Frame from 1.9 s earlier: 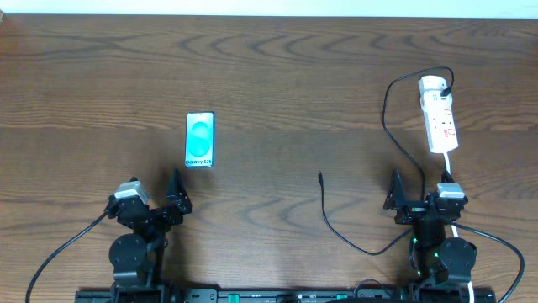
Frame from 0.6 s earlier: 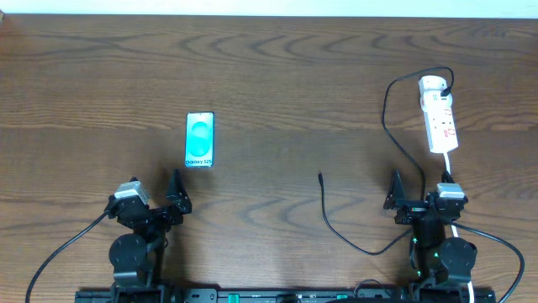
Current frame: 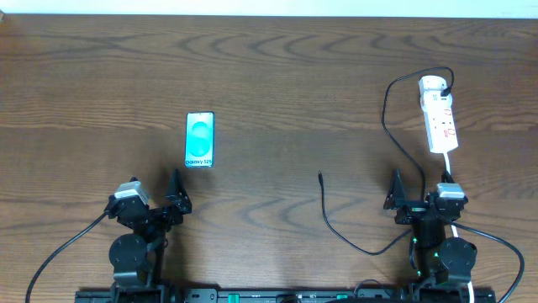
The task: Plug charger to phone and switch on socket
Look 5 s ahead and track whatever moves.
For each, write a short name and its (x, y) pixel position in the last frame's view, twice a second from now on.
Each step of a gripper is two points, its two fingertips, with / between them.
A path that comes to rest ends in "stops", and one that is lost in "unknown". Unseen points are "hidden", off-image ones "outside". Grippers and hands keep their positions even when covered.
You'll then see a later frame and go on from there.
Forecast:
robot's left gripper: (137, 179)/(176, 172) (137, 179)/(176, 172) (137, 180)/(175, 172) (135, 154)/(175, 145) (137, 134)/(179, 122) (145, 133)/(172, 126) (136, 134)/(181, 122) (149, 133)/(191, 122) (152, 117)/(194, 110) (171, 118)/(212, 116) (170, 113)/(210, 111)

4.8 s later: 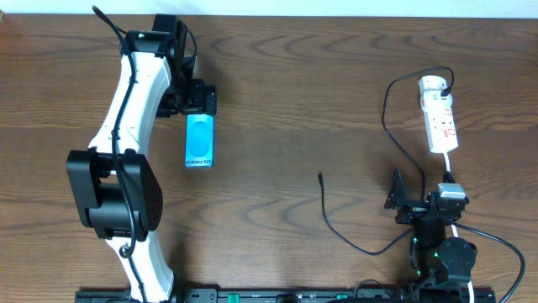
robot's left gripper: (171, 115)/(212, 113) (169, 112)/(210, 110) (172, 122)/(211, 120) (174, 126)/(212, 124) (175, 135)/(213, 133) (175, 133)/(213, 131) (176, 136)/(214, 134) (178, 140)/(214, 139) stops

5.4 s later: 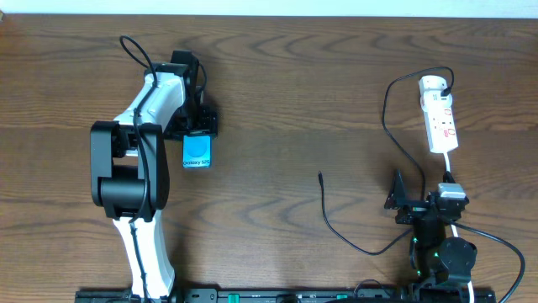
blue-screen Galaxy phone: (198, 141) (197, 141) (197, 141) (197, 141) (197, 141) (197, 142) (197, 143) (197, 135) (207, 118) (228, 106) (231, 92)
robot's left gripper: (182, 139)/(212, 137) (185, 139)/(210, 137) (185, 139)/(210, 137) (185, 139)/(210, 137) (185, 139)/(210, 137) (185, 139)/(210, 137) (184, 143)/(209, 141) (181, 129)/(207, 127) (192, 110)/(218, 101) (226, 116)/(240, 89) (230, 104)/(230, 68)

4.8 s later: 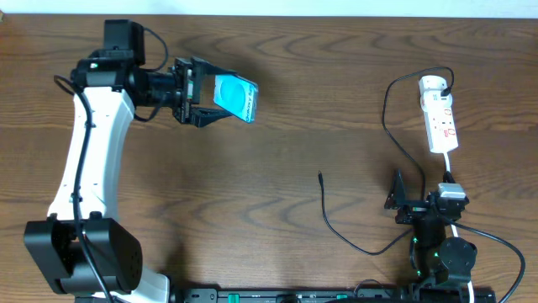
blue-screen Galaxy phone: (233, 96) (227, 85) (225, 89) (210, 110) (200, 136) (198, 148) (198, 149) (197, 149) (197, 148) (198, 144) (199, 140)
robot's left gripper: (232, 110)/(235, 75) (228, 101)/(225, 64) (228, 100)/(225, 62) (208, 119)/(216, 88) (183, 149)/(201, 125) (182, 156)/(201, 134) (182, 156)/(201, 134) (181, 156)/(201, 134) (181, 156)/(201, 135) (183, 155)/(199, 131) (184, 153)/(193, 126)
robot's right gripper: (397, 170)/(443, 173) (397, 170)/(443, 173) (397, 170)/(443, 173) (397, 170)/(443, 173) (397, 170)/(443, 173) (397, 170)/(443, 173) (398, 170)/(444, 172) (385, 159)/(428, 152) (344, 70)/(352, 64) (265, 97)/(270, 109) (242, 112)/(250, 122)

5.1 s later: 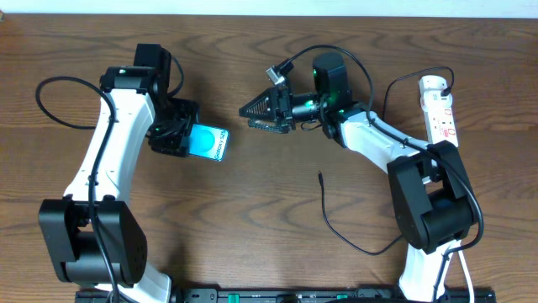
blue-screen Galaxy phone: (199, 140) (208, 139) (208, 137) (212, 138) (211, 140) (210, 141) (209, 147) (209, 152) (232, 135) (260, 106) (249, 85)
robot's left gripper: (187, 153)/(195, 125) (198, 152)/(205, 124) (201, 152)/(204, 124) (207, 153)/(208, 125) (206, 155)/(208, 127) (206, 156)/(208, 128) (206, 156)/(208, 128) (205, 139)/(206, 138) (206, 130)/(215, 92) (209, 100)/(219, 65) (215, 98)/(225, 66)
robot's right gripper: (241, 113)/(248, 123) (224, 125)/(234, 132) (217, 129)/(228, 136) (214, 133)/(222, 137) (216, 134)/(221, 136) (213, 138)/(216, 139) (214, 139)/(216, 139) (214, 147)/(214, 147) (228, 142)/(228, 142) (271, 102)/(271, 102) (256, 68)/(256, 68)

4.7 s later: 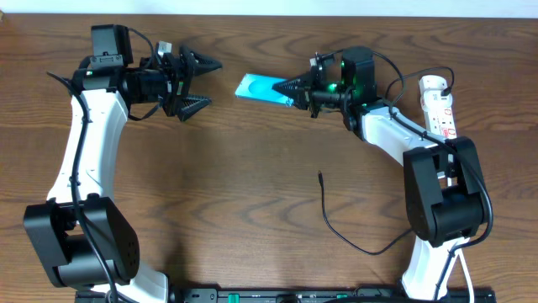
blue-screen Galaxy phone: (266, 90) (241, 82) (229, 75) (229, 70) (227, 66) (225, 62) (223, 58) (225, 59) (216, 64) (198, 71) (197, 84)
robot's left gripper: (211, 98)/(221, 65) (216, 98)/(227, 66) (221, 91)/(231, 61) (219, 62)/(225, 40) (220, 54)/(223, 43) (220, 50)/(222, 44) (220, 47)/(220, 45) (222, 47)/(223, 46) (216, 50)/(216, 48) (188, 63)/(189, 61) (191, 61)/(191, 60)
robot's right gripper: (274, 87)/(274, 87) (246, 67)/(246, 67) (228, 71)/(228, 71) (230, 68)/(230, 68) (231, 65)/(231, 65) (229, 61)/(229, 61) (228, 60)/(228, 60) (226, 53)/(222, 73) (231, 51)/(229, 80) (274, 68)/(280, 94) (293, 115)/(316, 136)

